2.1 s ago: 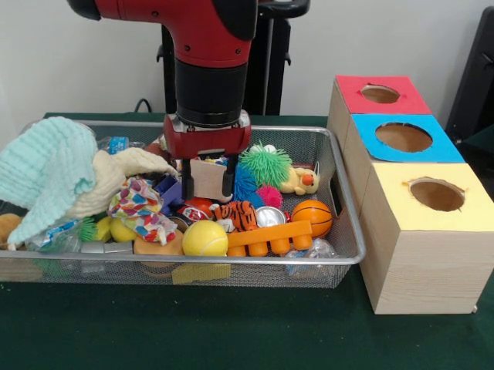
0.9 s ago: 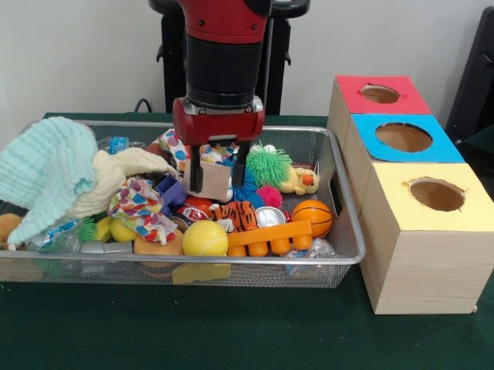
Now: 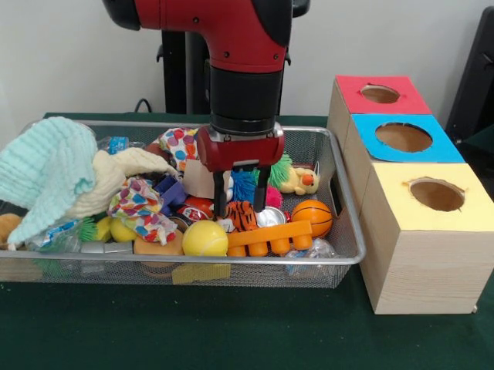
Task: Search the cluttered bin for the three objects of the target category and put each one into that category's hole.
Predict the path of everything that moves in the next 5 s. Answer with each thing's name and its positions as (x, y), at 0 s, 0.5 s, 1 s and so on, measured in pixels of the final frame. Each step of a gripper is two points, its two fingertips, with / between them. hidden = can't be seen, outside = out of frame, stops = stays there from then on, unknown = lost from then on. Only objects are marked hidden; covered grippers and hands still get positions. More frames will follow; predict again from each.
gripper: (251, 210)/(223, 214) (249, 217)/(222, 222) (251, 218)/(226, 223) (259, 218)/(233, 224) (247, 222)/(247, 222) (246, 222)/(246, 222) (243, 216)/(243, 216) (240, 204)/(240, 204) (241, 203)/(239, 204) (254, 202)/(225, 206) (245, 202)/(216, 206)

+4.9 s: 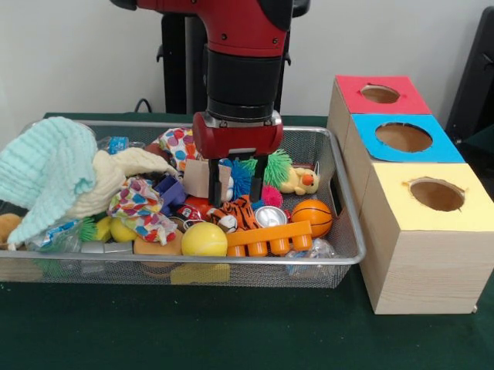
gripper: (250, 202)/(221, 206) (234, 202)/(205, 205) (239, 198)/(211, 201) (240, 195)/(213, 199) (241, 195)/(214, 199) (238, 198)/(212, 203) (240, 200)/(215, 205) (237, 195)/(211, 199) (237, 191)/(209, 195) (237, 191)/(209, 194) (230, 188)/(202, 191)

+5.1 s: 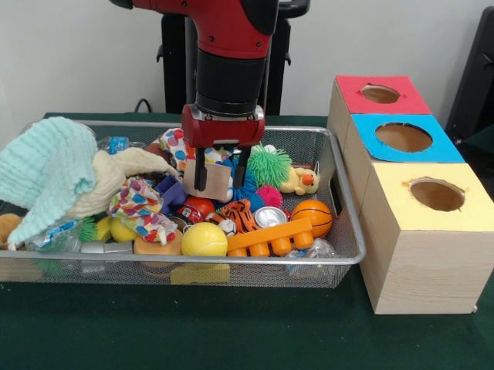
orange striped plush tiger: (235, 218) (235, 218) (235, 218) (235, 218) (235, 218) (235, 218) (235, 220) (235, 222) (235, 223) (235, 219) (234, 206)
gripper: (230, 188)/(203, 190) (231, 189)/(204, 191) (237, 193)/(210, 195) (240, 202)/(214, 203) (245, 204)/(218, 205) (246, 209)/(219, 210) (247, 218)/(220, 220) (235, 220)/(235, 220) (235, 220)/(235, 220) (235, 215)/(235, 215) (236, 195)/(236, 195)

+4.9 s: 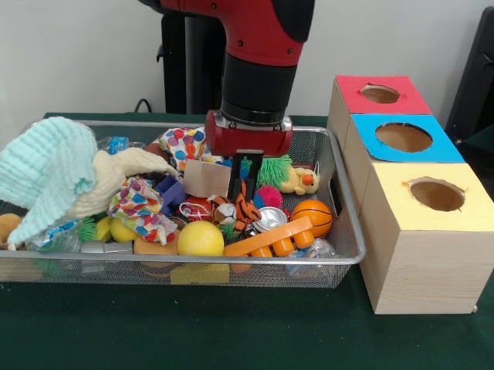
orange striped plush tiger: (235, 207) (228, 196) (227, 191) (231, 187) (243, 175) (246, 157) (259, 141) (277, 129) (274, 127) (259, 121) (268, 110)
gripper: (237, 199)/(237, 199) (229, 185)/(229, 185) (227, 183)/(227, 183) (233, 177)/(233, 177) (246, 161)/(246, 161) (248, 143)/(248, 143) (257, 131)/(257, 131) (280, 117)/(280, 117) (277, 115)/(277, 115) (261, 111)/(261, 111) (271, 100)/(271, 100)

